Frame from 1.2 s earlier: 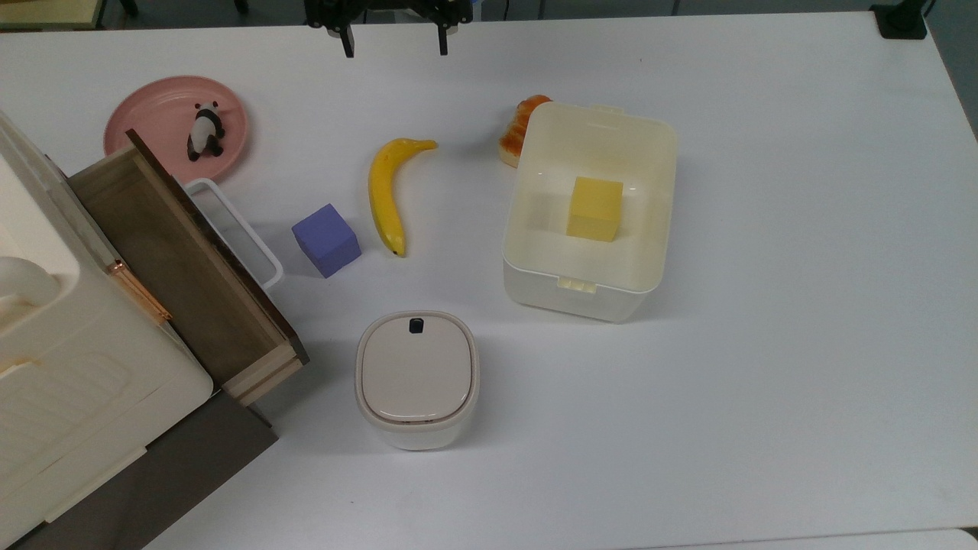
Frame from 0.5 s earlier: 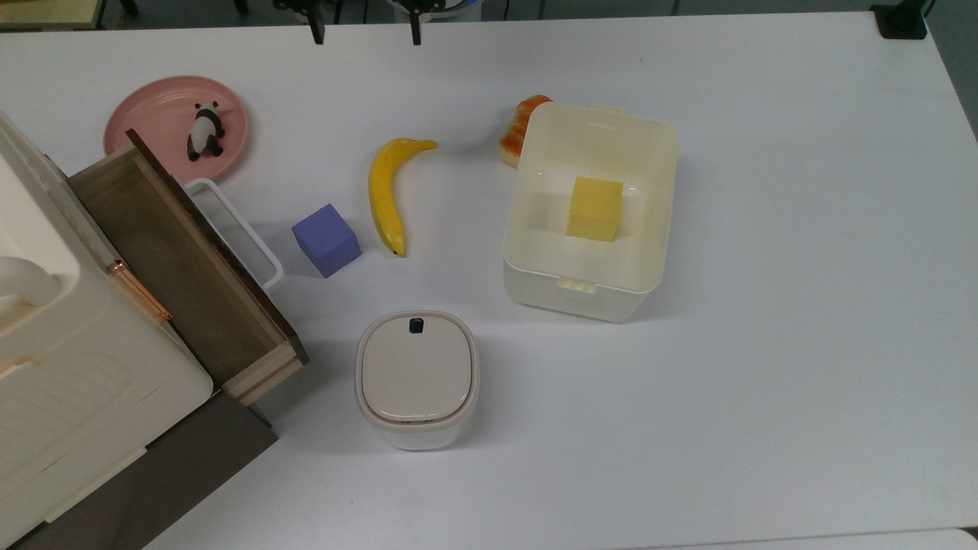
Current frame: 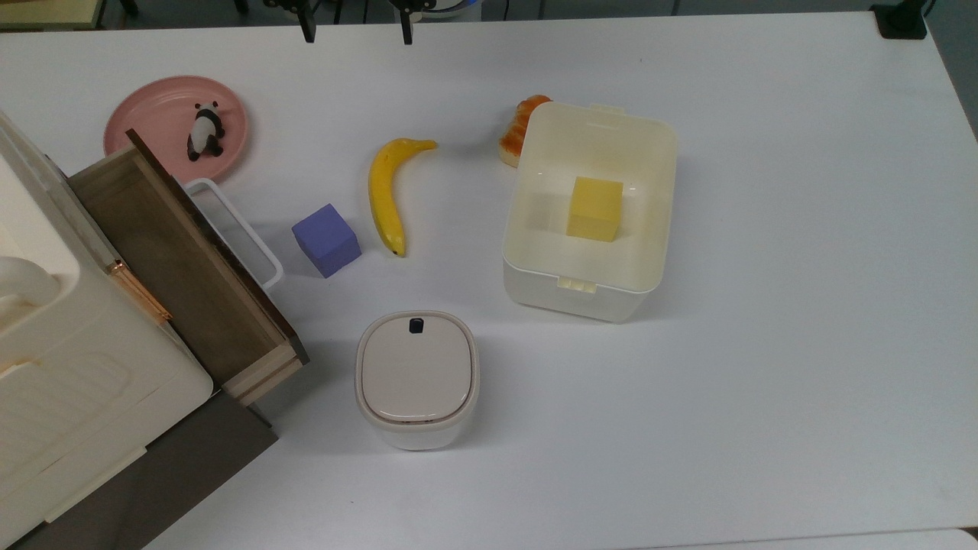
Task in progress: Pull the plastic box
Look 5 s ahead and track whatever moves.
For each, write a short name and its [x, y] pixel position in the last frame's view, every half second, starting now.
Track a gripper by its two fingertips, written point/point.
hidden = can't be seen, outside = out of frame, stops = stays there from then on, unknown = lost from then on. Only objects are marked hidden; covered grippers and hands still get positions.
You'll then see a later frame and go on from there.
gripper: [315, 38]/[404, 39] [321, 45]/[408, 47] [330, 47]/[418, 47] [367, 62]/[456, 57] [416, 105]/[491, 70] [503, 133]/[544, 77] [552, 173]/[570, 112] [549, 191]/[562, 130] [544, 201]/[559, 140] [544, 220]/[560, 163] [534, 236]/[553, 182]

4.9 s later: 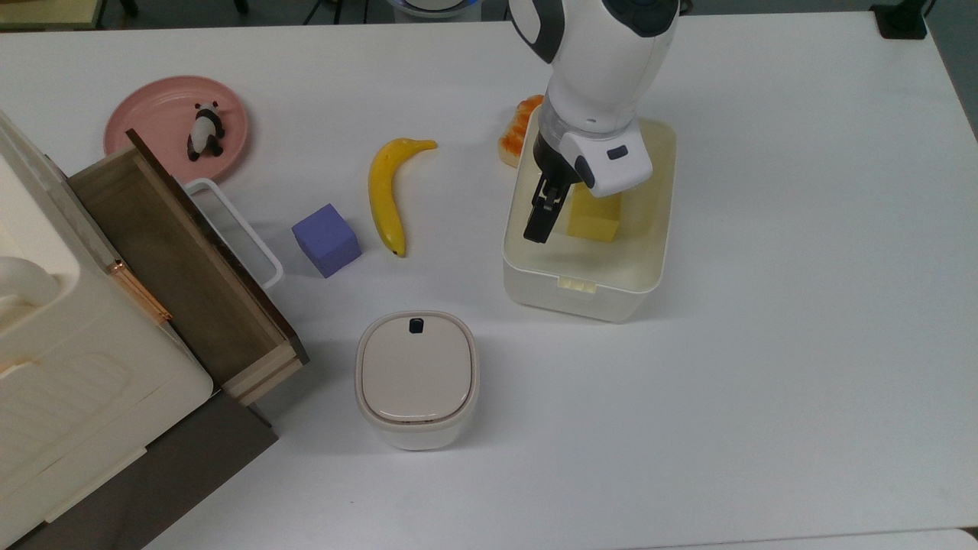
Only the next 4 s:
translucent plastic box: [590, 212] [589, 213] [582, 215] [547, 207] [535, 205] stops
yellow cube: [594, 209] [594, 210] [590, 212] [557, 204] [546, 202] stops
gripper: [536, 236]/[555, 182] [527, 237]/[547, 183] [511, 225]/[528, 169] [475, 215]/[491, 158] [464, 208]/[485, 152] [463, 170]/[519, 135] [411, 96]/[494, 90] [353, 77]/[438, 87] [333, 67]/[417, 79]

